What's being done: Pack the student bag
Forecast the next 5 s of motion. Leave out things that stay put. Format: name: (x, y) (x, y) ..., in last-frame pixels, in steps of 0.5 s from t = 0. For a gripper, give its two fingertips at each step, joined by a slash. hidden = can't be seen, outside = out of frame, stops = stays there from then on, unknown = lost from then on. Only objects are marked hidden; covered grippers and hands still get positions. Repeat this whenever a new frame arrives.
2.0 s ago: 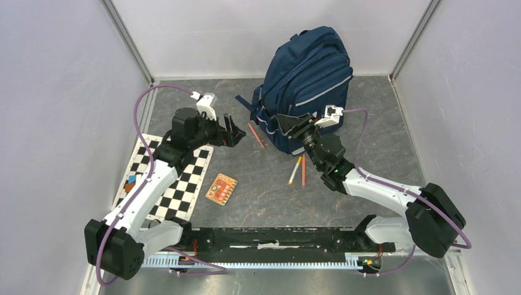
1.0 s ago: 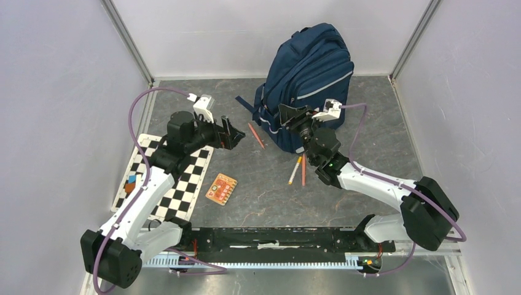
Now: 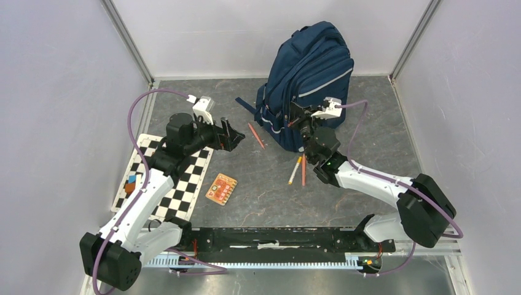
robot's left gripper: (225, 130)/(243, 135) (226, 131)/(244, 136) (227, 131)/(245, 136) (228, 131)/(245, 137) (228, 132)/(245, 137) (228, 132)/(245, 137) (227, 131)/(245, 136) (227, 130)/(244, 136) (229, 131)/(247, 137) (271, 117)/(291, 127) (292, 113)/(312, 122)
robot's right gripper: (293, 101)/(293, 101) (295, 87)/(304, 87) (294, 105)/(314, 104) (293, 109)/(313, 108) (308, 109)/(326, 109) (316, 111)/(320, 111) (318, 108)/(320, 108) (312, 108)/(314, 108) (316, 105)/(317, 105) (329, 92)/(329, 92) (325, 92)/(329, 94)

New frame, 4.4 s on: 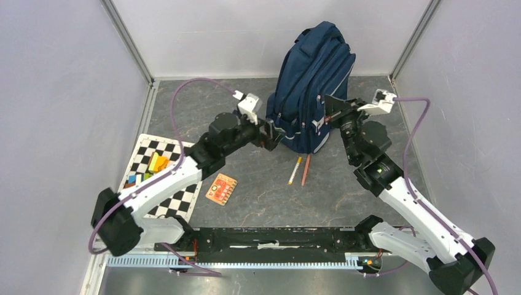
navy blue backpack: (312, 86) (313, 86) (313, 86) (317, 89) (319, 90) stops
robot's left gripper: (266, 121)/(284, 132) (291, 115)/(311, 124) (304, 116)/(307, 118) (315, 123)/(317, 124) (320, 126)/(322, 128) (321, 127)/(323, 128) stops
robot's right gripper: (325, 95)/(326, 95) (329, 90)/(330, 91) (314, 105)/(325, 106) (317, 102)/(330, 102) (326, 106)/(336, 106) (327, 111)/(334, 111) (332, 114)/(335, 113) (333, 109)/(338, 109) (337, 99)/(337, 99) (333, 114)/(339, 114) (328, 118)/(335, 119)

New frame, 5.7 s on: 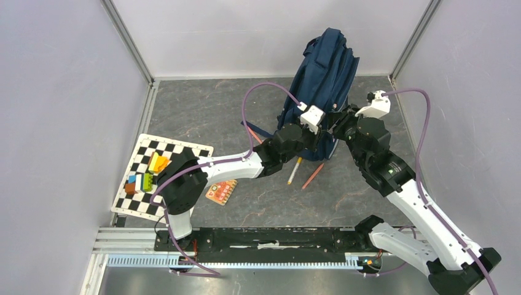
navy blue backpack: (321, 93) (320, 93) (320, 93) (320, 93) (320, 93) (320, 93) (320, 93) (318, 91) (313, 88) (307, 86) (304, 83)
robot's left gripper: (324, 129)/(325, 131) (322, 129)/(324, 131) (323, 129)/(325, 131) (323, 130)/(325, 131) (323, 130)/(325, 131) (323, 130)/(325, 131) (322, 129)/(324, 130) (319, 126)/(321, 127) (305, 118)/(308, 119) (297, 115)/(299, 116) (292, 115)/(294, 117)
robot's right gripper: (330, 112)/(335, 114) (328, 114)/(332, 116) (323, 116)/(327, 118) (325, 114)/(330, 116) (325, 111)/(330, 112) (326, 109)/(328, 110) (331, 102)/(331, 102) (330, 95)/(330, 95) (327, 87)/(327, 87) (327, 84)/(327, 84) (331, 80)/(331, 80)

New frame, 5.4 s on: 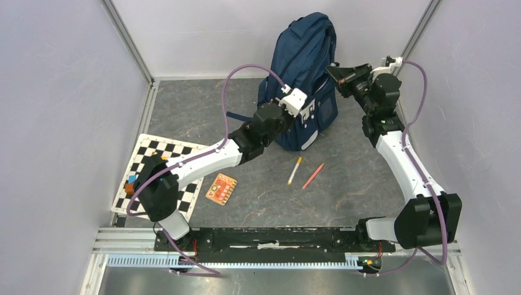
navy blue backpack: (301, 81) (319, 85) (321, 87) (320, 88) (318, 88) (317, 89) (314, 91) (312, 92) stops
robot's left gripper: (289, 107)/(294, 111) (292, 57)/(314, 65) (321, 79)/(343, 90) (330, 87)/(330, 87) (322, 87)/(322, 87) (318, 91)/(318, 91) (302, 86)/(302, 86) (304, 89)/(304, 89) (304, 89)/(304, 89) (305, 92)/(305, 92) (297, 89)/(297, 89)
robot's right gripper: (330, 67)/(330, 67) (353, 72)/(353, 72) (345, 78)/(345, 78) (345, 77)/(345, 77) (338, 68)/(338, 69) (365, 42)/(368, 49) (337, 60)/(355, 51) (322, 73)/(341, 68) (328, 87)/(347, 87) (335, 86)/(348, 88) (345, 93)/(349, 94)

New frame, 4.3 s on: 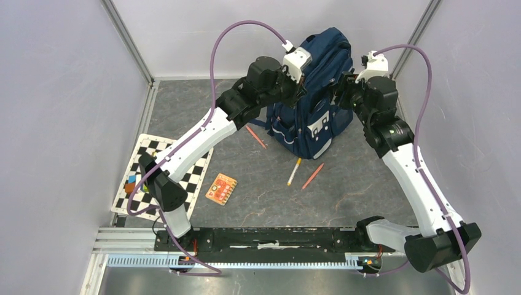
robot's left gripper: (306, 91)/(306, 91) (299, 88)/(299, 88) (295, 88)/(295, 88) (293, 87)/(293, 87) (293, 88)/(293, 88) (285, 84)/(285, 84) (281, 71)/(281, 71) (268, 64)/(281, 71) (237, 78)/(258, 87) (212, 158)/(235, 158) (239, 140)/(258, 131)
robot's right gripper: (332, 87)/(347, 88) (343, 91)/(347, 92) (337, 87)/(343, 88) (328, 73)/(337, 73) (318, 62)/(327, 62) (340, 71)/(342, 72) (345, 88)/(346, 89) (342, 79)/(355, 84) (346, 59)/(361, 61) (363, 65)/(382, 67) (378, 85)/(395, 90)

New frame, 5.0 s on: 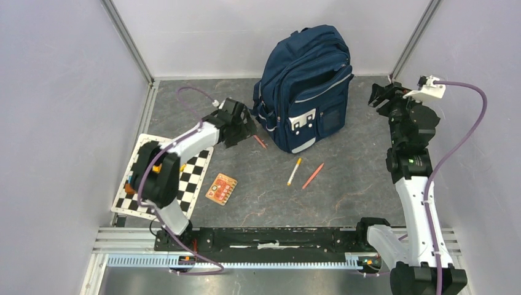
orange-red pen: (256, 136) (256, 136) (255, 138) (252, 133) (248, 123) (302, 75) (316, 75) (319, 71) hidden hidden hidden
robot's left gripper: (237, 142)/(256, 133) (249, 131)/(258, 126) (247, 136)/(255, 132) (249, 137)/(249, 137) (246, 122)/(246, 122) (306, 69)/(306, 69) (319, 74)/(319, 74) (323, 65)/(323, 65) (319, 74)/(325, 81) (299, 90)/(313, 107) (264, 154)/(281, 165)
robot's right gripper: (376, 84)/(394, 89) (375, 97)/(389, 102) (376, 98)/(390, 102) (370, 98)/(384, 101) (363, 98)/(379, 97) (362, 90)/(379, 88) (363, 89)/(381, 87) (362, 91)/(379, 88) (358, 94)/(378, 91) (358, 101)/(378, 99) (364, 116)/(381, 118)

